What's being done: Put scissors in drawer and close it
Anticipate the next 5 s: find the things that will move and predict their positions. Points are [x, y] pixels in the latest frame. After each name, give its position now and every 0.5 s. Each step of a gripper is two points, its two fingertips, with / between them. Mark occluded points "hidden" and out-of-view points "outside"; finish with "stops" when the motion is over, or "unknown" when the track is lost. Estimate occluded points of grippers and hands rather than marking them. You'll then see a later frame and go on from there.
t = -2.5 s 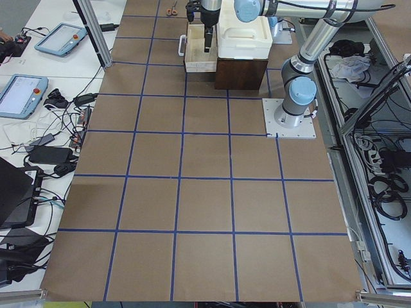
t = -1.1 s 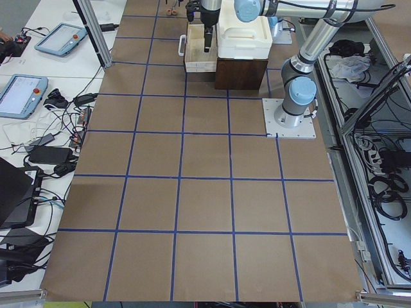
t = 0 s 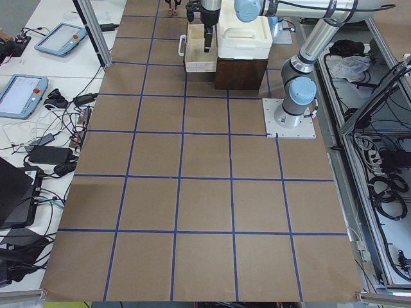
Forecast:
orange-handled scissors: [173, 10] hidden hidden hidden hidden [185, 19] [188, 25] [193, 33] [197, 41] [198, 45] [198, 49]
left gripper: [171, 9]/[175, 9] outside outside outside outside [184, 16]/[187, 16] [187, 22]/[190, 22] [191, 31]/[195, 31] [195, 39]/[199, 39] [196, 42]/[200, 42] [194, 41]/[203, 41]

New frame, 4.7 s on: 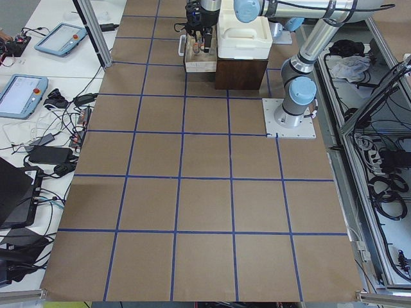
right gripper: [206, 53]/[206, 50] [206, 53]/[206, 50] [206, 53]/[206, 50] [206, 53]/[206, 50] [206, 53]/[206, 50] [206, 53]/[206, 50] [206, 53]/[206, 50] [200, 54]/[200, 51] [187, 56]/[187, 53] [173, 59]/[173, 56] [167, 61]/[167, 57]
left gripper: [196, 43]/[200, 43] [193, 39]/[204, 39] [190, 26]/[202, 26] outside outside outside outside outside outside outside outside

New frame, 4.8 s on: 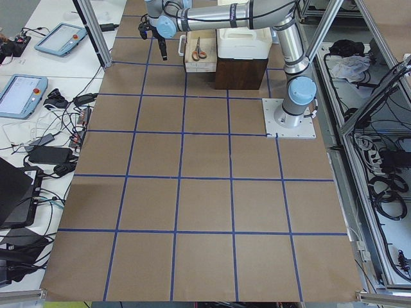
orange-handled scissors: [198, 51] [198, 51] [198, 51] [198, 51] [200, 51] [203, 51] [206, 51] [210, 51] [213, 51] [215, 51] hidden
wooden drawer with white handle: [200, 48] [200, 48] [200, 48] [200, 48] [203, 48] [206, 48] [209, 48] [214, 48] [217, 48] [221, 48] [225, 48]
right gripper: [165, 60]/[165, 57] [169, 61]/[169, 58] [173, 62]/[173, 58] [179, 62]/[178, 58] [183, 62]/[182, 58] [186, 62]/[186, 58] [190, 62]/[189, 58] [195, 62]/[194, 58] [198, 62]/[197, 58] [201, 61]/[201, 58] [206, 61]/[205, 58]

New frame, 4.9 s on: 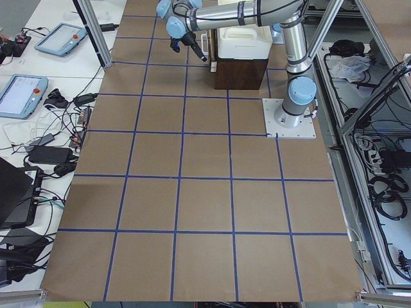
wooden drawer with white handle: [225, 48] [228, 48] [231, 48] stops
right gripper: [205, 61]/[205, 58] [209, 62]/[208, 58] [211, 61]/[211, 58] [214, 60]/[213, 57] [207, 60]/[207, 57] [201, 61]/[200, 58] [194, 61]/[193, 58] [189, 53]/[189, 50] [188, 48]/[188, 45] [195, 48]/[195, 45] [196, 47]/[196, 44]

